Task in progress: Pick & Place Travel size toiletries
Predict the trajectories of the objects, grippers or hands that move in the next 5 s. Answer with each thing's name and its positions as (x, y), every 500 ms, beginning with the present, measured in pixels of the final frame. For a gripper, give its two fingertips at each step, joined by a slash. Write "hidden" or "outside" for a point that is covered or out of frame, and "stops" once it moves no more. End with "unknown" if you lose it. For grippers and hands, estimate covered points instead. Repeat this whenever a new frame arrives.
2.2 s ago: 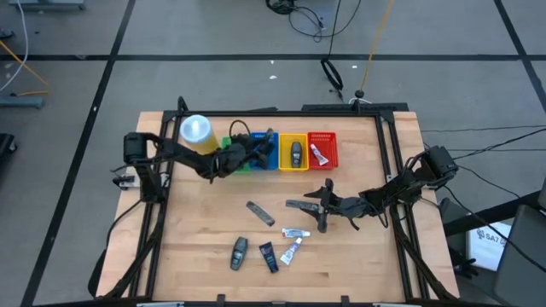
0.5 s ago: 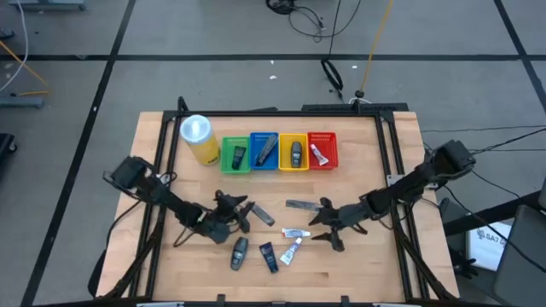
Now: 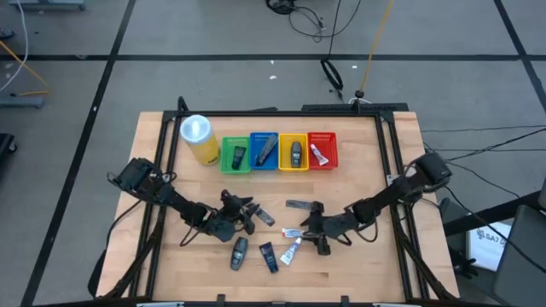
white toothpaste tube: (296, 233) (294, 226) (319, 154) stops
white toothpaste tube: (291, 252) (291, 251) (291, 251) (291, 251) (291, 251) (291, 251) (291, 251) (289, 252) (299, 189) (321, 141) (322, 145)
robot's right gripper: (302, 239)/(300, 226) (297, 228)/(297, 224) (319, 157)/(322, 155) (323, 150)/(327, 148) (303, 157)/(307, 151) (294, 228)/(290, 218) (299, 256)/(288, 246) (292, 248)/(287, 243) (298, 170)/(299, 166) (328, 145)/(331, 143) (323, 150)/(329, 145)

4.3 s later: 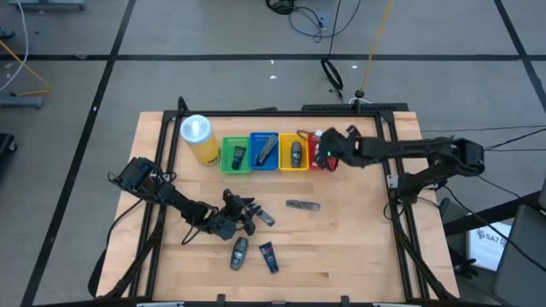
white toothpaste tube: (321, 140) (322, 144) (323, 147) (324, 151) (322, 153) stops
robot's left gripper: (256, 199)/(262, 206) (256, 199)/(262, 206) (257, 199)/(262, 206) (257, 199)/(262, 206) (257, 198)/(262, 205) (257, 198)/(262, 205) (257, 198)/(262, 205) (256, 196)/(262, 202) (257, 195)/(262, 201) (257, 195)/(262, 201) (267, 188)/(271, 195)
robot's right gripper: (325, 142)/(328, 140) (327, 148)/(331, 145) (309, 161)/(315, 152) (320, 159)/(327, 152) (331, 146)/(332, 145) (321, 153)/(321, 153) (302, 194)/(302, 193) (306, 212)/(306, 199) (305, 212)/(306, 199) (306, 212)/(306, 205) (301, 207)/(301, 200)

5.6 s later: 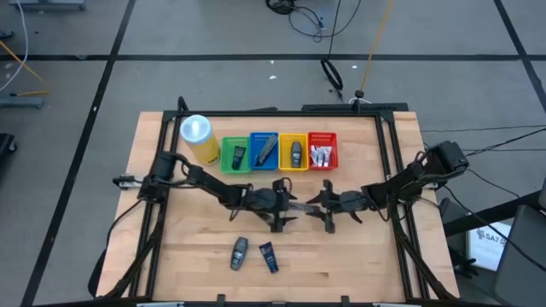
grey flat packet: (303, 207) (303, 207) (303, 208) (297, 206) (287, 187) (275, 165) (266, 149) (265, 153) stops
robot's left gripper: (298, 199)/(298, 217) (297, 200)/(297, 213) (295, 205)/(295, 213) (295, 204)/(295, 212) (267, 168)/(271, 175) (261, 142)/(267, 145) (261, 145)/(270, 149) (263, 146)/(272, 154) (252, 186)/(258, 197) (232, 226)/(239, 235) (233, 246)/(243, 255)
robot's right gripper: (305, 212)/(305, 203) (307, 217)/(307, 208) (307, 217)/(307, 208) (307, 217)/(308, 208) (308, 217)/(308, 208) (314, 213)/(314, 205) (315, 212)/(316, 203) (315, 212)/(316, 203) (315, 212)/(316, 204) stops

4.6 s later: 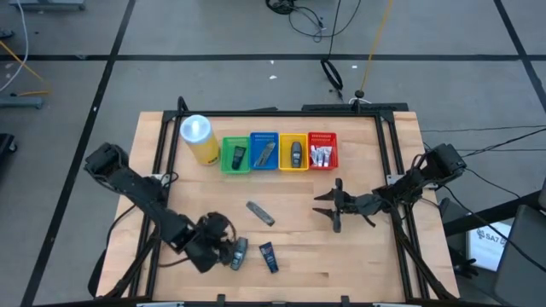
grey deodorant stick: (239, 253) (240, 254) (239, 254) (231, 251) (219, 247) hidden (275, 171) (267, 181) (269, 184) (271, 186) (279, 167)
robot's left gripper: (231, 234)/(238, 243) (232, 246)/(243, 254) (234, 247)/(248, 253) (225, 234)/(237, 244) (226, 229)/(233, 235) (266, 207)/(272, 214) (291, 159)/(295, 165) (289, 163)/(292, 170) (260, 181)/(260, 194) (260, 183)/(261, 194) (281, 173)/(285, 181)

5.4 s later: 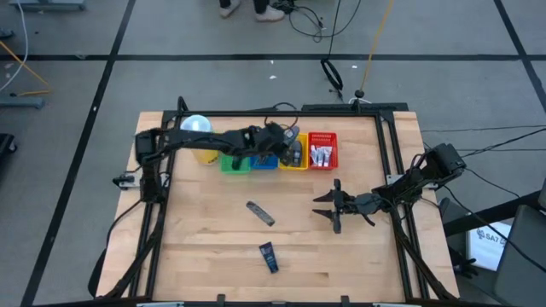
grey deodorant stick: (289, 139) (288, 152) stops
robot's left gripper: (281, 141)/(288, 147) (283, 148)/(291, 153) (286, 142)/(296, 154) (261, 166)/(271, 180) (266, 210)/(265, 226) (263, 207)/(261, 222) (262, 212)/(261, 218) (266, 208)/(266, 212) (260, 207)/(259, 215) (255, 202)/(254, 217) (258, 206)/(257, 219)

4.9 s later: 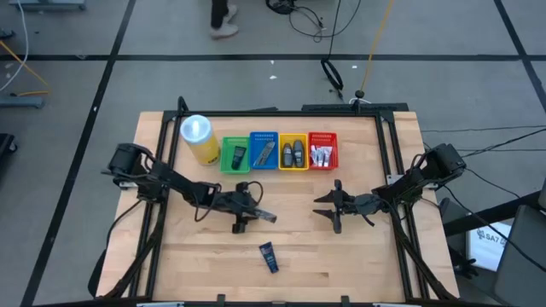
grey flat packet: (260, 214) (261, 215) (264, 215) (264, 198) (264, 177) (264, 156) stops
dark blue tube: (269, 257) (269, 257) (269, 257) (269, 257) (269, 257) (269, 257) (269, 257) (269, 257) (269, 257) (271, 256) (267, 235)
robot's left gripper: (258, 206)/(258, 219) (257, 210)/(256, 218) (262, 211)/(262, 218) (270, 189)/(272, 194) (267, 142)/(272, 147) (265, 144)/(274, 151) (279, 185)/(280, 198) (269, 226)/(265, 239) (272, 243)/(263, 260) (279, 252)/(269, 267) (275, 242)/(271, 252)

